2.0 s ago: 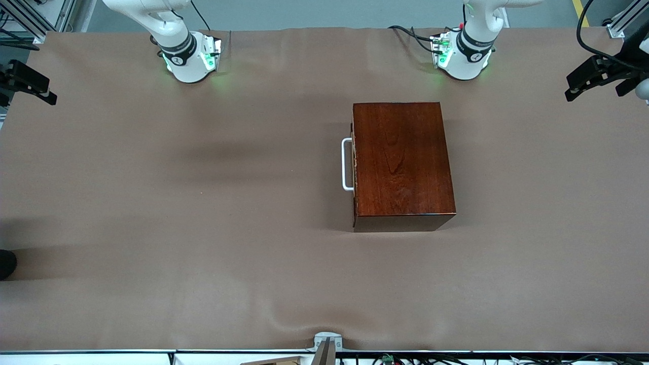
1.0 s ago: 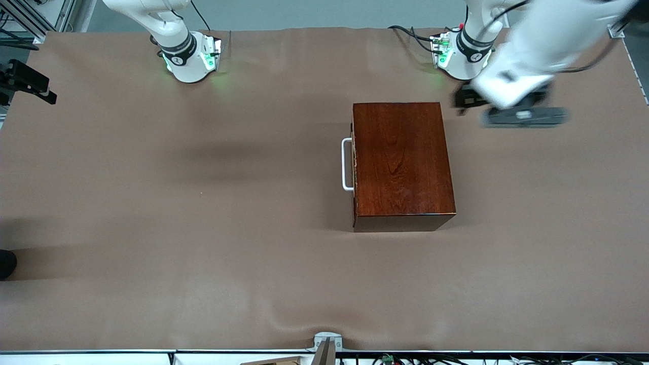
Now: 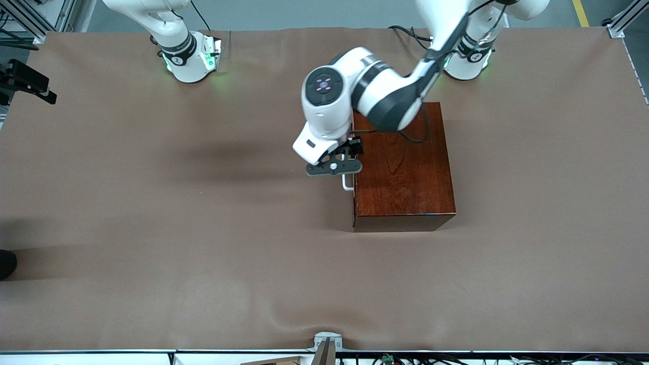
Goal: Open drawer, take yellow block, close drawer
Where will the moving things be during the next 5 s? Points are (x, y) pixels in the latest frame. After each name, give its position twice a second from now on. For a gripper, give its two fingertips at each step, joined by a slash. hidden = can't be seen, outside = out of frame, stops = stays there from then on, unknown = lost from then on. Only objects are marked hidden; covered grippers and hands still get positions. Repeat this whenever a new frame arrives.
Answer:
wooden drawer with white handle: (393, 165) (393, 165) (393, 165) (393, 165) (385, 165) (377, 165) (370, 165) (362, 165) (354, 165) (348, 165) (348, 165)
yellow block: hidden hidden hidden hidden hidden hidden (352, 160) (345, 160) (337, 160) (332, 160) (332, 160)
robot's left gripper: (318, 159)/(350, 157) (314, 163)/(343, 160) (318, 167)/(346, 163) (316, 169)/(343, 166) (307, 168)/(335, 165) (297, 169)/(325, 166) (291, 169)/(319, 166) (282, 169)/(311, 165) (276, 170)/(304, 166) (270, 168)/(299, 165) (281, 169)/(313, 162)

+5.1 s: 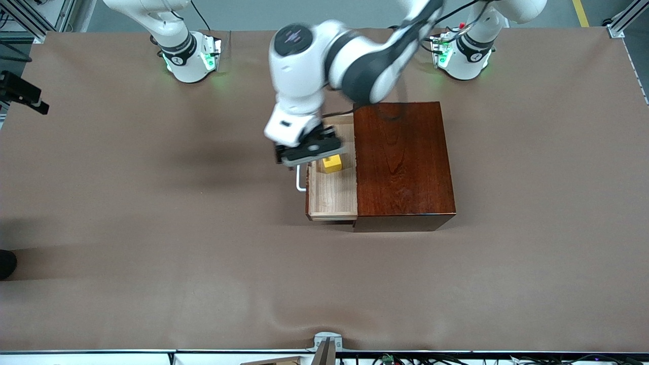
yellow block: (332, 160) (332, 160) (332, 160) (332, 160) (332, 160) (332, 160) (332, 160) (332, 160) (332, 160) (332, 160) (317, 163)
robot's left gripper: (292, 168)/(325, 159) (409, 178)/(447, 164) (518, 178)/(562, 170) (537, 145)/(580, 140) (538, 124)/(581, 121) (541, 120)/(585, 117) stops
robot's right gripper: (1, 110)/(46, 111) (21, 141)/(61, 142) (48, 155)/(84, 161) (121, 157)/(150, 174) (193, 139)/(215, 165) (258, 139)/(272, 169) (300, 142)/(306, 172) (320, 143)/(326, 171) (325, 146)/(330, 173) (330, 151)/(334, 167) (328, 152)/(331, 169)

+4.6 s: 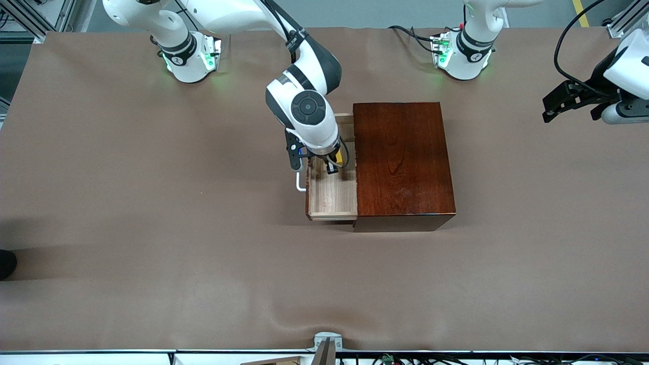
wooden drawer with white handle: (348, 165) (348, 165) (348, 165) (348, 165) (348, 165) (348, 165) (349, 165) (351, 165) (368, 165) (390, 165) (393, 165)
yellow block: (332, 160) (314, 164) (297, 168) (257, 178) (184, 187) (138, 188) (131, 191) stops
robot's left gripper: (546, 119)/(591, 117) (544, 119)/(589, 117) (501, 113)/(546, 115) (409, 119)/(449, 115) (310, 143)/(342, 130) (265, 164)/(288, 148) (270, 174)/(289, 156) (276, 178)/(294, 158) (297, 182)/(311, 160) (319, 186)/(332, 162) (327, 186)/(339, 161)
robot's right gripper: (330, 151)/(334, 167) (325, 153)/(328, 169) (302, 158)/(306, 176) (249, 176)/(257, 193) (170, 183)/(183, 196) (120, 187)/(135, 196) (120, 191)/(134, 197) stops

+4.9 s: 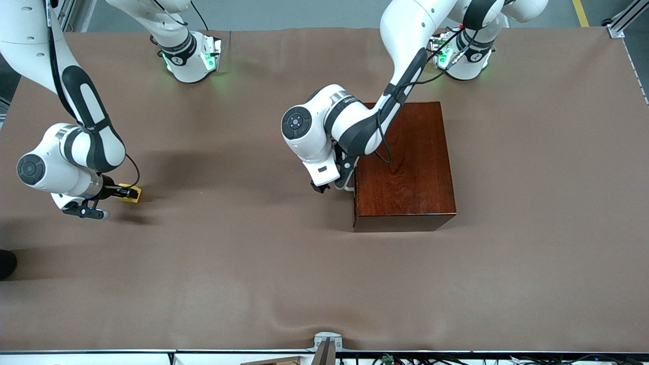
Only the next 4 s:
robot's left gripper: (327, 186)/(339, 161) (335, 191)/(351, 164) (433, 184)/(459, 157) (513, 164)/(550, 145) (566, 139)/(610, 132) (554, 108)/(597, 105) (551, 99)/(595, 97) (555, 94)/(600, 92) (556, 97)/(601, 94)
robot's right gripper: (120, 193)/(134, 195) (117, 190)/(137, 194) (107, 187)/(132, 191) (91, 180)/(119, 182) (65, 174)/(96, 177) (46, 163)/(81, 163) (36, 139)/(77, 135) (22, 111)/(67, 106) (31, 103)/(75, 97)

